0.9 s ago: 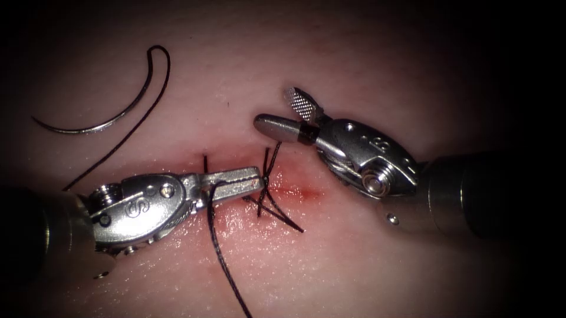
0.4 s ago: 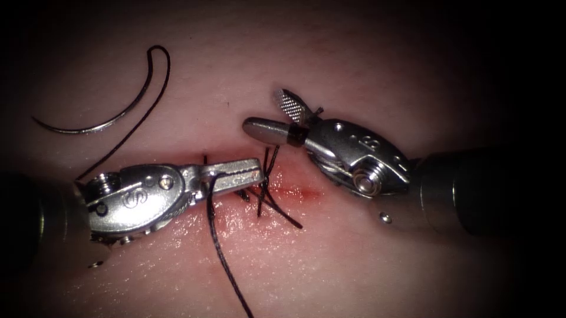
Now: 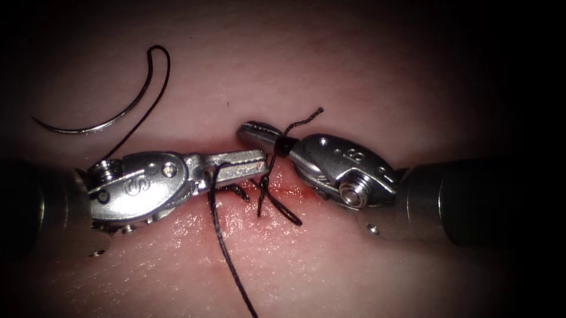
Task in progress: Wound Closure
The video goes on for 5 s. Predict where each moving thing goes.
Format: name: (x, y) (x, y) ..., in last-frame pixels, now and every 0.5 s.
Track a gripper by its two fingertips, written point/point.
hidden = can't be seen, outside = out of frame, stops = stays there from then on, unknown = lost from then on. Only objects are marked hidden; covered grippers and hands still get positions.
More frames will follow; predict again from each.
black suture thread: (223, 173) (229, 164) (230, 163) (226, 167) (223, 171) (228, 176) (241, 186) (250, 190) (261, 197) (268, 200) (274, 200)
left gripper: (264, 155)/(266, 169) (278, 114)/(280, 128) (281, 105)/(282, 119) (267, 119)/(268, 132) (259, 135)/(260, 148) (266, 148)/(268, 161) (283, 176)/(284, 188) (296, 181)/(297, 193) (310, 192)/(310, 204) (318, 195)/(318, 207) (324, 196)/(325, 208)
right gripper: (237, 133)/(241, 126) (233, 149)/(237, 142) (225, 174)/(228, 165) (219, 187)/(221, 178) (229, 176)/(230, 167) (243, 154)/(244, 145) (245, 149)/(247, 140) (238, 148)/(258, 127) (255, 157)/(278, 134) (268, 161)/(287, 143) (277, 164)/(292, 151)

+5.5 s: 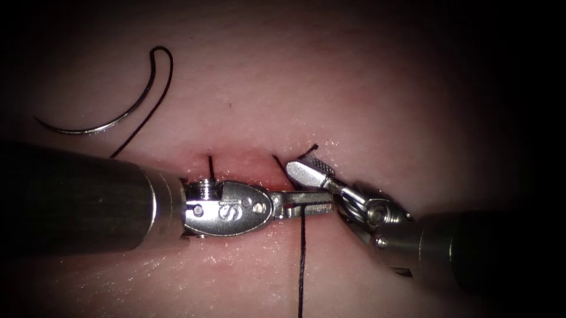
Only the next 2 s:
left gripper: (331, 197)/(332, 209) (330, 202)/(330, 214) (329, 207)/(329, 218) (321, 208)/(321, 220) (310, 208)/(311, 221)
right gripper: (287, 167)/(298, 158) (279, 157)/(288, 149) (272, 146)/(279, 140) (277, 145)/(283, 139) (286, 146)/(291, 140)

